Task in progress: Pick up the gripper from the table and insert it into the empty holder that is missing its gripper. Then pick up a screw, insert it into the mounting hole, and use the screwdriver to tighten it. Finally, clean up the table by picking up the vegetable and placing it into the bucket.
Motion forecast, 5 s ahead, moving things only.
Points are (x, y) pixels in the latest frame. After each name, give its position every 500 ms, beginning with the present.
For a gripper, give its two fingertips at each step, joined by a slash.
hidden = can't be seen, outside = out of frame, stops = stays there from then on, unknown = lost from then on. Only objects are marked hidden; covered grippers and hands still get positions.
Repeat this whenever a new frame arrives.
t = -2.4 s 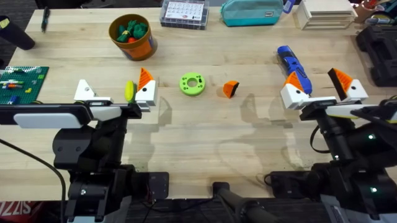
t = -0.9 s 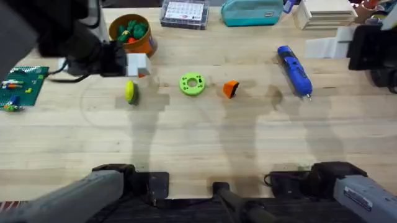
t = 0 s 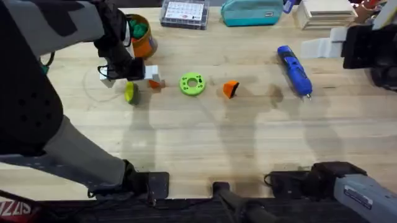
left gripper: (110, 86)/(159, 86) (109, 88)/(156, 87) (107, 89)/(153, 89) (105, 77)/(155, 76) (108, 79)/(158, 73) (122, 87)/(170, 85) (144, 83)/(192, 104) (158, 84)/(203, 120) (162, 85)/(205, 125) (163, 85)/(206, 126) (165, 85)/(207, 127)

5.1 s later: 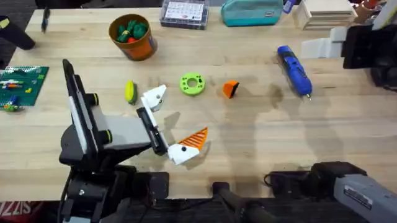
orange gripper finger with black pad: (231, 89) (231, 89) (231, 89) (231, 89) (231, 89) (231, 89) (231, 89) (230, 88) (230, 87) (216, 89) (196, 95)
right gripper: (303, 57)/(310, 48) (274, 73)/(276, 63) (245, 88)/(243, 79) (216, 104)/(210, 95) (217, 103)/(221, 90) (217, 102)/(232, 86) (226, 94)/(232, 89) (225, 90)/(230, 89) (224, 87)/(228, 90) (213, 87)/(216, 92) (198, 91)/(201, 98)

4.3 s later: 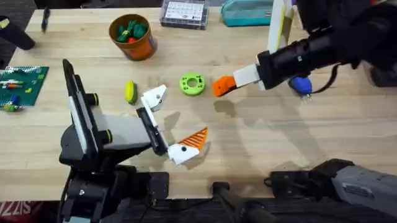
orange gripper finger with black pad: (224, 86) (204, 93) (187, 98) (184, 97) (181, 96) (178, 96) (176, 96) (173, 95) (166, 95) (160, 95) (161, 95)
left gripper: (165, 85)/(207, 127) (165, 85)/(207, 127) (165, 85)/(207, 127) (165, 85)/(207, 127) (165, 85)/(207, 127) (164, 85)/(207, 126) (164, 85)/(206, 125) (163, 85)/(206, 124) (159, 84)/(203, 119) (155, 82)/(201, 114) (155, 83)/(201, 114)
right gripper: (219, 85)/(223, 90) (204, 90)/(207, 95) (191, 93)/(194, 100) (188, 92)/(191, 99) (185, 91)/(189, 99) (182, 90)/(186, 98) (178, 90)/(183, 98) (175, 89)/(179, 98) (165, 89)/(171, 98) (157, 88)/(163, 98) (158, 87)/(164, 98)

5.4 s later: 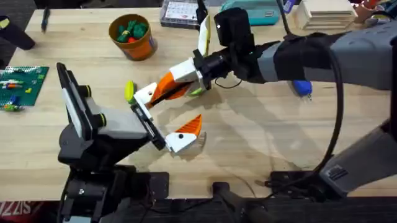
orange gripper finger with black pad: (161, 95) (167, 95) (170, 97) (170, 97) (170, 97) (169, 97) (169, 97) (166, 97) (164, 96) (160, 95) (156, 94)
left gripper: (156, 83)/(201, 114) (161, 84)/(205, 121) (164, 85)/(206, 125) (164, 85)/(206, 125) (164, 85)/(206, 125) (164, 85)/(206, 125) (164, 85)/(207, 125) (162, 85)/(205, 123) (159, 84)/(204, 119) (155, 82)/(201, 114) (151, 81)/(199, 110)
right gripper: (158, 87)/(164, 98) (163, 84)/(176, 93) (179, 58)/(185, 74) (176, 78)/(185, 92) (175, 82)/(183, 93) (174, 85)/(182, 95) (173, 89)/(181, 97) (171, 88)/(177, 97) (166, 86)/(173, 94) (161, 85)/(168, 93) (159, 85)/(165, 94)

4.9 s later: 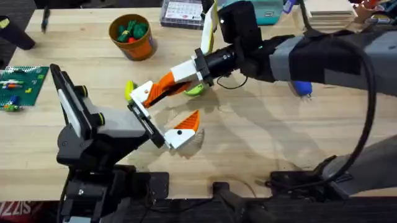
orange gripper finger with black pad: (156, 94) (157, 94) (157, 94) (158, 94) (160, 95) (159, 95) (159, 94) (163, 95) (166, 96) (168, 97) (169, 97)
left gripper: (151, 81)/(198, 110) (152, 81)/(199, 110) (152, 81)/(199, 111) (154, 82)/(201, 112) (156, 83)/(202, 115) (156, 82)/(202, 114) (155, 82)/(201, 114) (159, 83)/(203, 118) (167, 86)/(205, 122) (183, 91)/(207, 125) (189, 93)/(207, 126)
right gripper: (159, 85)/(165, 94) (160, 85)/(165, 94) (160, 85)/(166, 94) (161, 86)/(167, 94) (163, 86)/(169, 95) (162, 86)/(168, 94) (161, 86)/(167, 94) (161, 87)/(171, 97) (170, 86)/(180, 97) (190, 82)/(200, 92) (203, 82)/(217, 88)

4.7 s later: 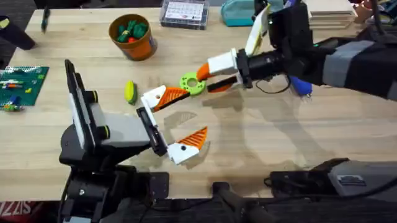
right gripper: (198, 80)/(208, 90) (207, 84)/(222, 88) (216, 88)/(236, 85) (221, 88)/(235, 88) (211, 88)/(217, 92) (197, 90)/(200, 96) (188, 90)/(192, 98) (183, 89)/(187, 97) (180, 88)/(185, 96) (178, 88)/(184, 95) (176, 86)/(182, 93)

